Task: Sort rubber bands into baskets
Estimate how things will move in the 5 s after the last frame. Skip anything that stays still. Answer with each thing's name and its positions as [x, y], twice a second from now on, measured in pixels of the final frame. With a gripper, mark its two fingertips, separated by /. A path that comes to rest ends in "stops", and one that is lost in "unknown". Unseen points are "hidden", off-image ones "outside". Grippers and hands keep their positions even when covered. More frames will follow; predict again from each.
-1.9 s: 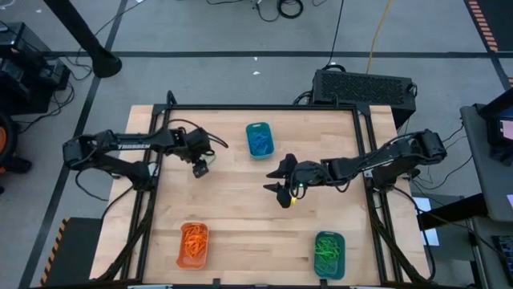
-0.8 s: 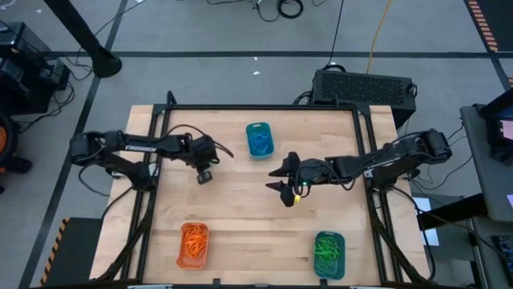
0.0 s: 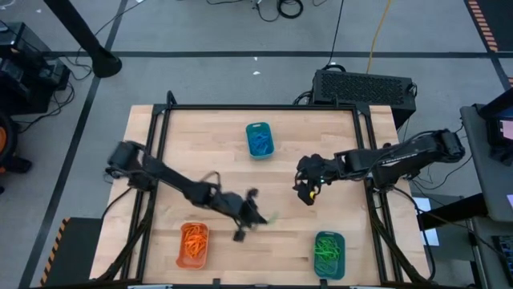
green rubber band: [272, 218] [318, 244] [332, 243] [335, 243] [333, 243] [331, 242] [331, 242] [331, 242] [331, 242] hidden [331, 242]
robot's left gripper: [265, 221]/[265, 221] [310, 245]/[310, 245] [328, 245]/[328, 245] [330, 244]/[329, 246] [331, 241]/[328, 250] [299, 226]/[294, 236] [256, 178]/[253, 190] [209, 153]/[210, 164] [204, 158]/[204, 169] [199, 161]/[199, 172] [196, 153]/[197, 164]
robot's right gripper: [292, 188]/[296, 180] [314, 202]/[317, 195] [320, 195]/[323, 188] [319, 194]/[323, 186] [319, 194]/[323, 186] [318, 194]/[321, 186] [304, 184]/[307, 176] [291, 215]/[291, 206] [291, 238]/[292, 232] [284, 234]/[284, 234] [285, 191]/[285, 191]

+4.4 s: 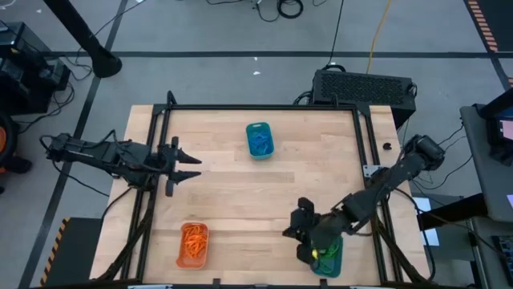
robot's left gripper: [203, 162]/[202, 173] [196, 153]/[197, 164] stops
robot's right gripper: [284, 236]/[284, 235] [285, 199]/[285, 199] [297, 172]/[297, 172] [305, 172]/[305, 172] stops

